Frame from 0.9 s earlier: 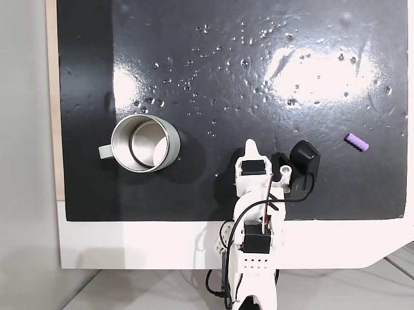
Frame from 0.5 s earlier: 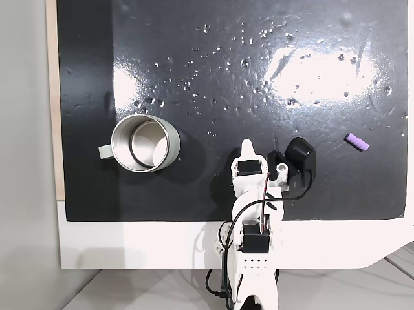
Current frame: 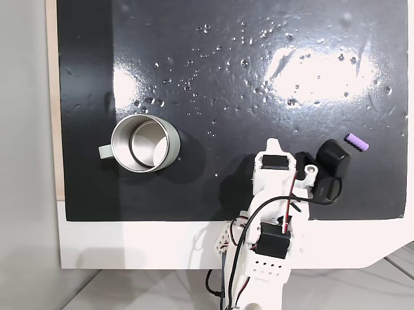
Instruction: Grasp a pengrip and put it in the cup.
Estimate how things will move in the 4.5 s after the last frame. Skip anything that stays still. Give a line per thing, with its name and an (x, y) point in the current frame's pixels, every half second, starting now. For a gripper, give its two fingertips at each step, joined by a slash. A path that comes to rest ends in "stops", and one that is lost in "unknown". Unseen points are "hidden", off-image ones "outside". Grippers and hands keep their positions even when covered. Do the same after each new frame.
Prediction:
purple pen grip: (357, 142) hidden hidden (357, 143) (354, 147) (355, 149) (341, 131) hidden hidden hidden
gripper: (276, 143)/(276, 142) (346, 139)/(347, 138) (375, 142)/(385, 124) (359, 151)/(368, 133) (353, 154)/(360, 138) (356, 153)/(357, 152) (348, 134)/(348, 133) (275, 114)/(275, 113) (181, 128)/(181, 127) (151, 137)/(151, 136)

